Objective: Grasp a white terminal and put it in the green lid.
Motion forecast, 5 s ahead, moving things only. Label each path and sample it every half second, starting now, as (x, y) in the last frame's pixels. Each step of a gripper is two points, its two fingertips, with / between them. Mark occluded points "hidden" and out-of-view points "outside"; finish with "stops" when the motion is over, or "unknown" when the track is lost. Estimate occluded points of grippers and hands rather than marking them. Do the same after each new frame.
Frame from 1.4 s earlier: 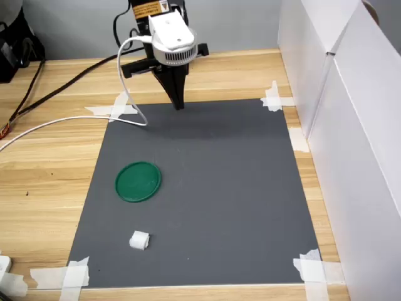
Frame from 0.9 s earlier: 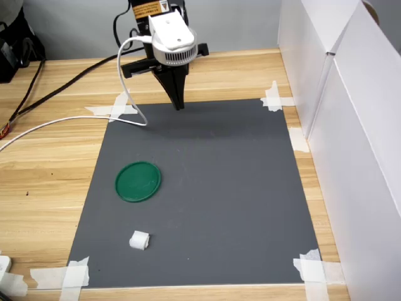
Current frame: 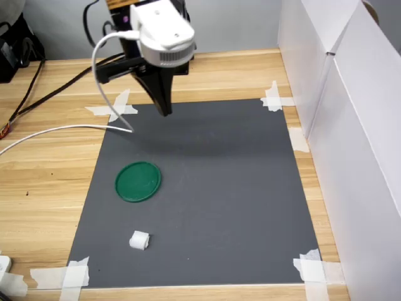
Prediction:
white terminal: (140, 240) (140, 240) (140, 240) (140, 240) hidden hidden hidden hidden hidden hidden (132, 169)
gripper: (167, 114)/(167, 114) (114, 150)/(100, 156) (124, 166)/(76, 188) (141, 173)/(96, 198) (145, 206)/(105, 234) (156, 220)/(121, 249) (157, 224)/(122, 253) (151, 231)/(131, 248) (145, 224)/(125, 241) (154, 171)/(138, 185) (144, 164)/(127, 176)

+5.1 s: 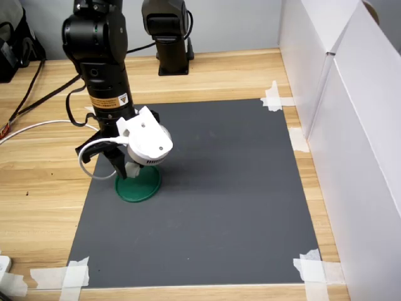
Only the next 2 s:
white terminal: (132, 169) (133, 170) (140, 174) stops
gripper: (141, 164)/(125, 175) (143, 164)/(125, 177) (145, 160)/(119, 175) (91, 67)/(90, 67) (138, 18)/(138, 18)

